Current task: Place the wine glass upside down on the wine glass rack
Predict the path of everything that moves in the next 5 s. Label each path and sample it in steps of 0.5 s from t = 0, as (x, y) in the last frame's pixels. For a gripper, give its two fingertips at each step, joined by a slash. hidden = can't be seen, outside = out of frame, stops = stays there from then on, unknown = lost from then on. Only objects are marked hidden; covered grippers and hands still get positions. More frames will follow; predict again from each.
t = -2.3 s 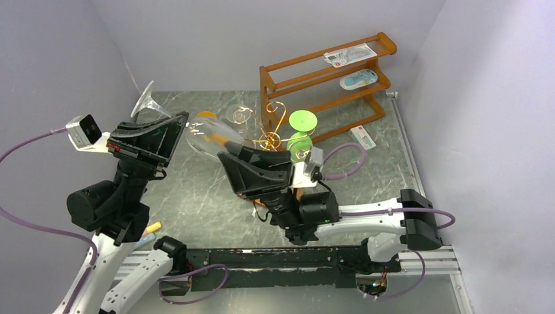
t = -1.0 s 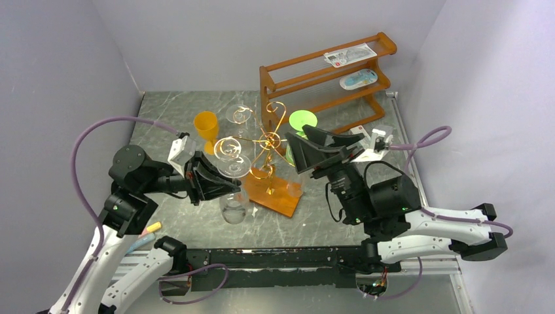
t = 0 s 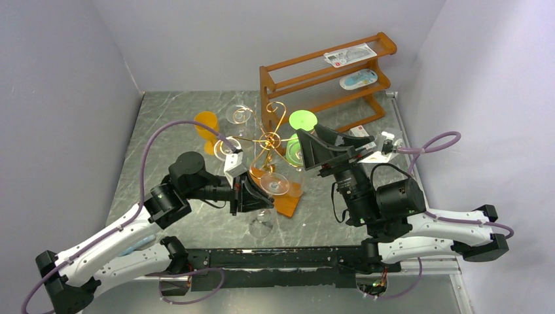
clear wine glass: (267, 205) (269, 199) (271, 195) (271, 195) (272, 195) (271, 193) (267, 190) (263, 188) (261, 188) (263, 189) (267, 187)
robot's left gripper: (274, 203)/(274, 204) (275, 194)/(275, 195) (277, 189)/(278, 190) (276, 190)/(277, 191) (277, 189)/(277, 190) (279, 184)/(279, 185) (272, 176)/(273, 176) (263, 175)/(264, 176) (262, 178)/(262, 179) (270, 186)/(270, 187) (265, 176)/(275, 190)
robot's right gripper: (301, 128)/(317, 123) (302, 128)/(318, 123) (300, 129)/(316, 124) (298, 130)/(314, 126) (283, 139)/(300, 132) (269, 149)/(287, 142) (261, 158)/(279, 150) (265, 156)/(282, 149) stops

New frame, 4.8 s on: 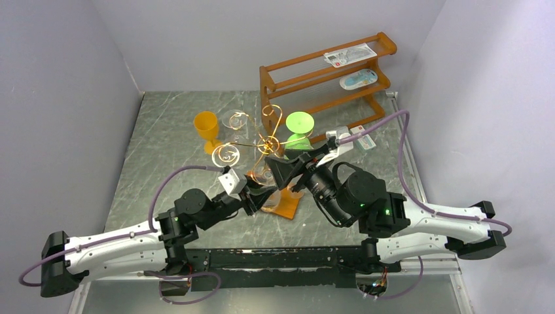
orange wine glass: (207, 131) (207, 131) (207, 131) (207, 131) (207, 131) (207, 131) (204, 133) (196, 109) (177, 71) (176, 70) (176, 75)
robot's left gripper: (272, 179)/(277, 186) (253, 185)/(263, 206) (191, 143)/(213, 151) (182, 109)/(219, 108) (161, 77)/(188, 71) (180, 123)/(198, 116) (193, 131)/(199, 129) (188, 111)/(188, 111) (162, 69)/(163, 69) (167, 59)/(168, 59) (173, 68)/(173, 69)
robot's right gripper: (268, 156)/(285, 149) (270, 155)/(287, 148) (272, 153)/(289, 146) (276, 150)/(293, 143) (277, 150)/(294, 143) (275, 149)/(292, 142) (272, 148)/(290, 141) (251, 136)/(272, 128) (222, 86)/(242, 82) (211, 56)/(223, 63) (199, 45)/(207, 54)

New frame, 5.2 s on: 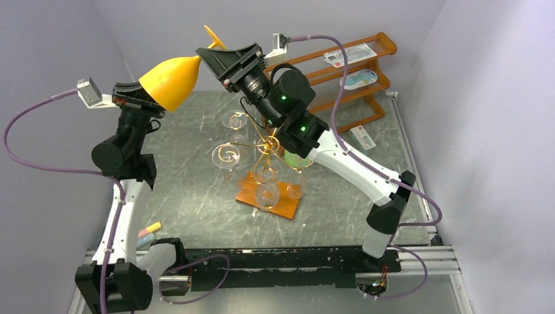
orange wine glass: (176, 76) (180, 72) (212, 51) (225, 51) (217, 64) (208, 75) (222, 76) (236, 77) (243, 92) (251, 108) (260, 115)
robot's left gripper: (174, 69)/(174, 69) (175, 74)/(179, 79) (184, 87)/(194, 83) (188, 68)/(195, 69) (192, 60)/(192, 60) (201, 70)/(201, 70) (199, 58)/(199, 58) (234, 70)/(234, 70) (247, 85)/(247, 85) (252, 100)/(253, 99) (260, 105)/(260, 105)
robot's right gripper: (199, 48)/(203, 53) (198, 49)/(198, 49) (229, 28)/(230, 28) (236, 33)/(236, 33) (209, 66)/(209, 65) (204, 71)/(204, 71) (211, 96)/(224, 78) (233, 95)/(245, 87) (258, 117)/(268, 112) (267, 122)/(276, 117) (268, 126)/(278, 122)

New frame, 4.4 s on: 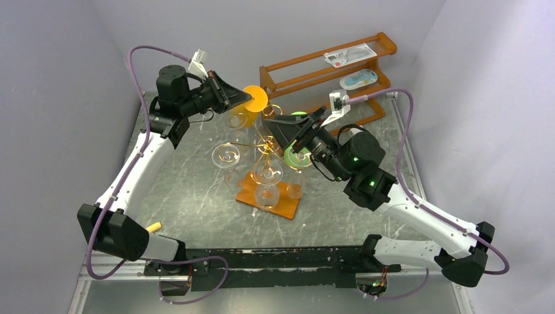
orange wine glass: (249, 106) (258, 113) (265, 119) (272, 118) (269, 111) (262, 113) (264, 118) (270, 127) stops
robot's left gripper: (251, 97)/(252, 97) (260, 104)/(260, 104) (268, 112)/(268, 112) (277, 110)/(277, 110) (273, 100)/(273, 100) (265, 102)/(266, 101) (260, 104)/(263, 104) (251, 103)/(260, 102) (205, 98)/(229, 98) (138, 138)/(172, 136) (132, 145)/(166, 143)
robot's right gripper: (266, 120)/(275, 115) (267, 125)/(276, 121) (277, 124)/(286, 120) (285, 124)/(294, 121) (290, 124)/(299, 121) (291, 124)/(300, 122) (292, 124)/(300, 122) (294, 125)/(303, 123) (315, 130)/(336, 130) (369, 136)/(398, 143) (386, 135)/(416, 143)

